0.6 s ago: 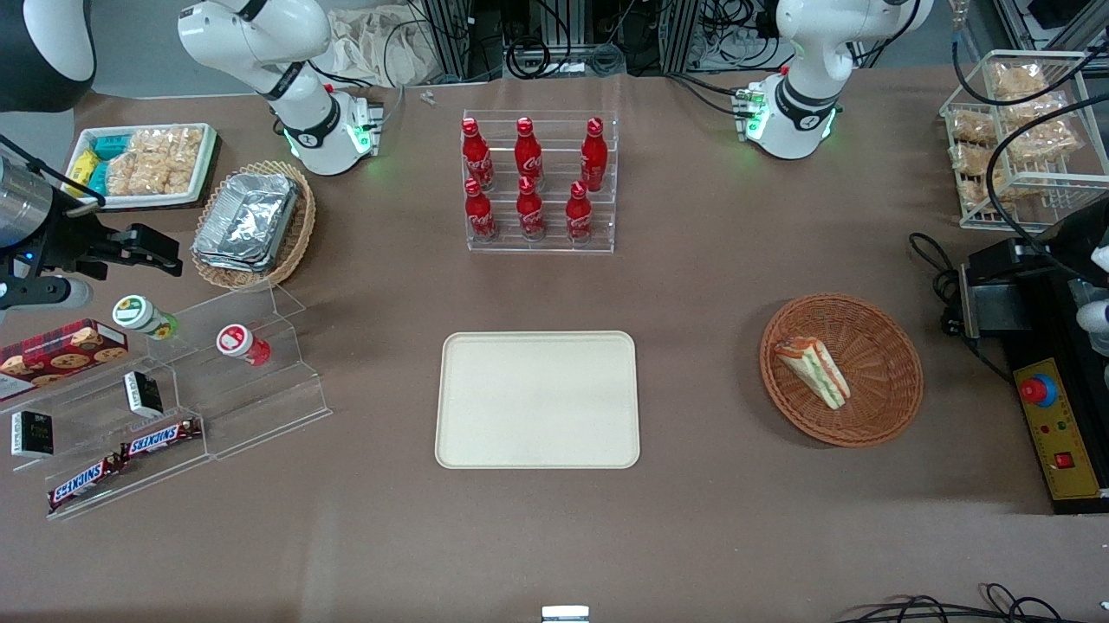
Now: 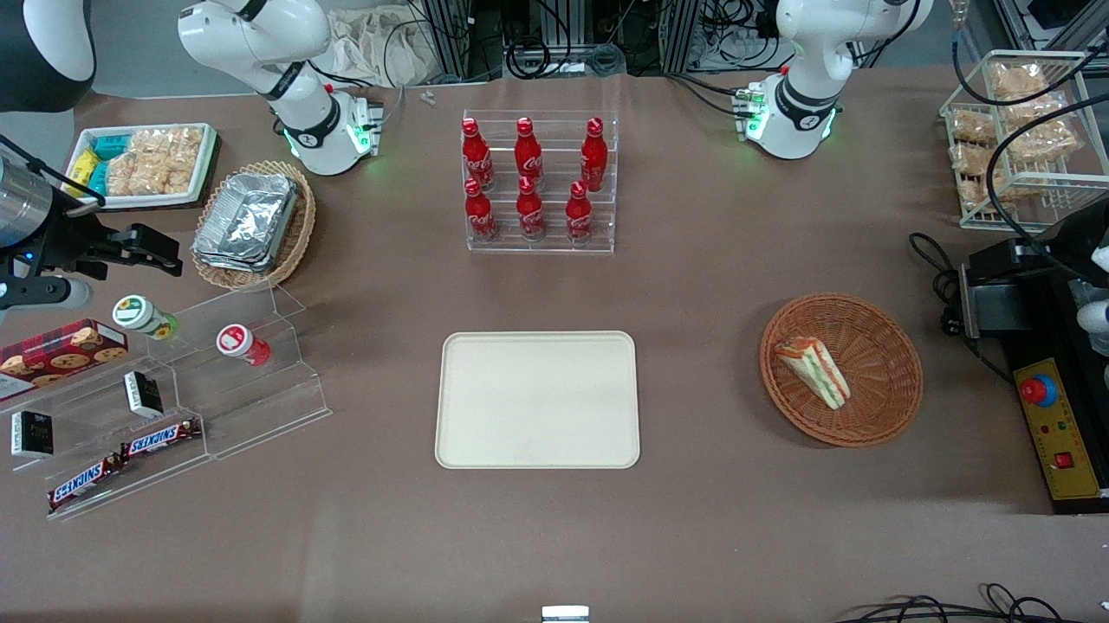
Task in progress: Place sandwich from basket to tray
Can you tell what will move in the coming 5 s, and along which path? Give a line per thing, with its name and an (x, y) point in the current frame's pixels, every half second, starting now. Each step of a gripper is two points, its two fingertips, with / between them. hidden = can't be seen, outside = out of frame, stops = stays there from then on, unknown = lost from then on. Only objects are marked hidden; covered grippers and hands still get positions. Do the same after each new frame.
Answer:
wrapped triangular sandwich: (814, 370) (814, 370) (814, 370) (814, 370) (814, 370) (814, 370) (814, 370) (822, 366) (845, 352) (847, 342) (709, 366)
gripper: (971, 289)/(1045, 286) (945, 309)/(1015, 307) (914, 300)/(980, 299) (875, 329)/(935, 325) (843, 361)/(891, 343) (818, 383)/(855, 355) (806, 386)/(838, 358) (814, 378)/(829, 364) (841, 353)/(854, 344) (848, 338)/(858, 334) (701, 355)/(711, 354)

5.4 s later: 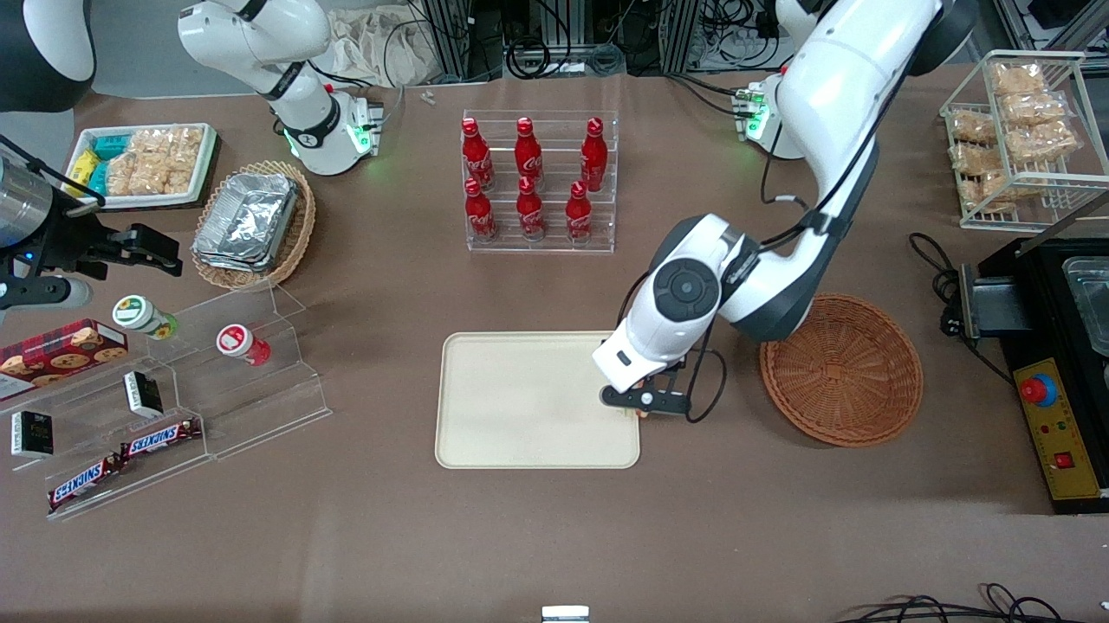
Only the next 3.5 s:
gripper: (628, 373)/(637, 374) (608, 383)/(616, 384) (597, 382)/(628, 386) (611, 377)/(663, 382) (763, 362)/(830, 362) (893, 321)/(969, 317) (921, 308)/(997, 301) (985, 279)/(1061, 273)

